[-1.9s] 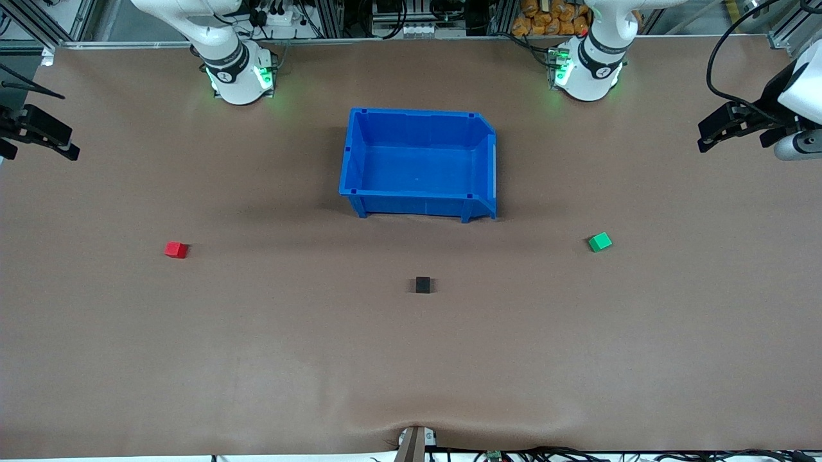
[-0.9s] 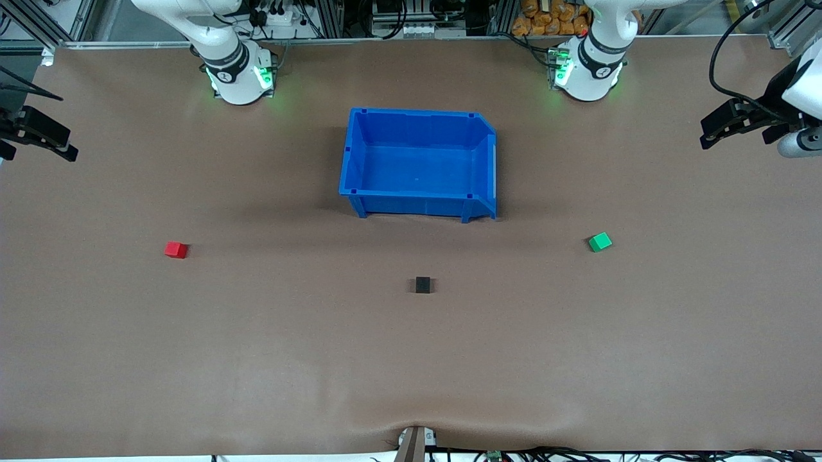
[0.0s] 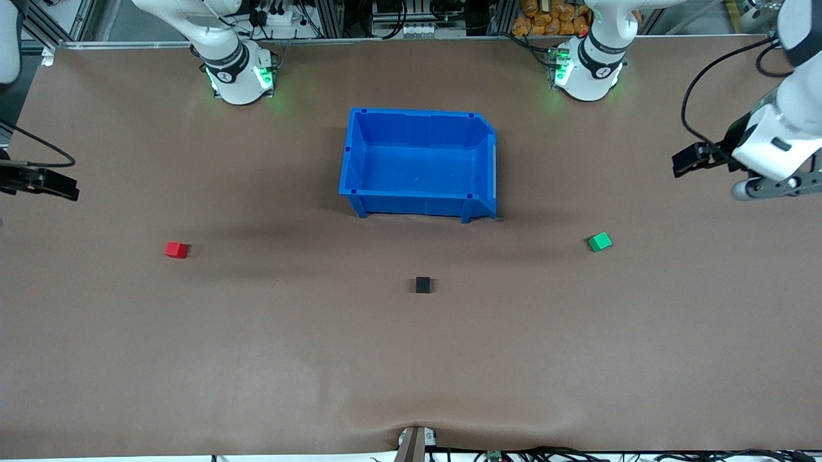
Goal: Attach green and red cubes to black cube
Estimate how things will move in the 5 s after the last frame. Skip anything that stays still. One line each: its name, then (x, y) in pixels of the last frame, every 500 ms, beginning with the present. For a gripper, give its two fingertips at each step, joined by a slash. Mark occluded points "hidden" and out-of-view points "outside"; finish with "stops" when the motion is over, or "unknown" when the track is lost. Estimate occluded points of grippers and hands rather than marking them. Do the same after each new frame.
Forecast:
red cube: (176, 250) (176, 250) (176, 250) (176, 250) (174, 248) (193, 260) (257, 294) (324, 310) (374, 299) (396, 288) (410, 283)
green cube: (600, 241) (600, 241) (600, 241) (600, 241) (600, 241) (600, 241) (599, 250) (582, 263) (550, 272) (520, 272) (500, 270)
robot's left gripper: (680, 176)/(731, 169) (647, 205)/(691, 198) (628, 224)/(664, 215) (607, 248)/(635, 237) (599, 248)/(621, 237) (599, 248)/(614, 239) (601, 254)/(611, 246) (583, 270)/(590, 259) (548, 281)/(551, 267) (526, 282)/(527, 268) (505, 274)/(506, 260)
robot's right gripper: (19, 189)/(75, 195) (77, 228)/(121, 233) (129, 253)/(161, 260) (151, 250)/(182, 256) (165, 246)/(178, 249) (180, 251)/(190, 260) (254, 287)/(255, 303) (326, 306)/(323, 322) (378, 290)/(375, 305) (398, 281)/(395, 296) (412, 273)/(410, 289)

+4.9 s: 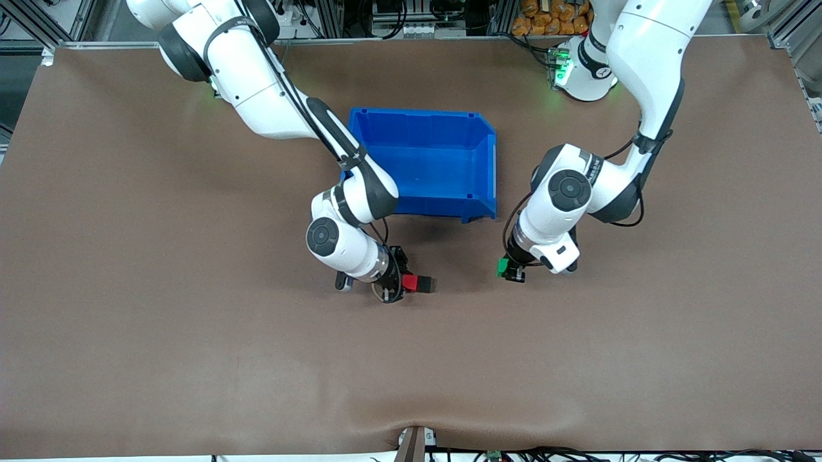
green cube: (505, 267) (488, 276) (469, 280) (452, 275) (443, 272) stops
robot's left gripper: (509, 274)/(509, 260) (498, 283)/(497, 268) (470, 286)/(469, 272) (457, 281)/(454, 268) (447, 277)/(443, 264) (444, 281)/(441, 268) (441, 279)/(438, 266) (440, 279)/(438, 266) (441, 286)/(436, 261) (439, 292)/(436, 260) (451, 292)/(458, 257)
robot's right gripper: (410, 275)/(408, 289) (398, 279)/(392, 310) (330, 293)/(323, 331) (207, 282)/(211, 325) (73, 237)/(100, 269) outside/(55, 187) outside/(45, 166) outside/(38, 147) outside/(49, 146) (2, 142)/(57, 146) (4, 142)/(59, 146)

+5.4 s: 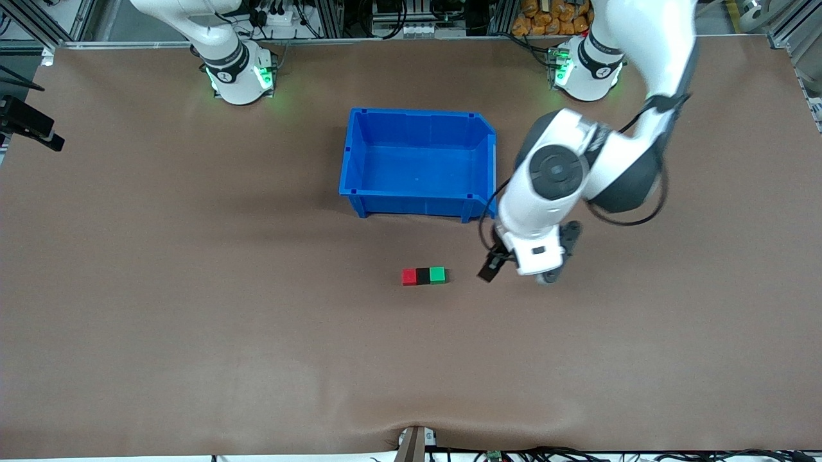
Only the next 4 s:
robot's left gripper: (489, 272)/(509, 237) (594, 232)/(632, 206) (670, 188)/(718, 166) (702, 172)/(754, 155) (705, 154)/(760, 142) (695, 137)/(750, 125) (701, 134)/(757, 123) (706, 132)/(763, 121) (703, 124)/(760, 115)

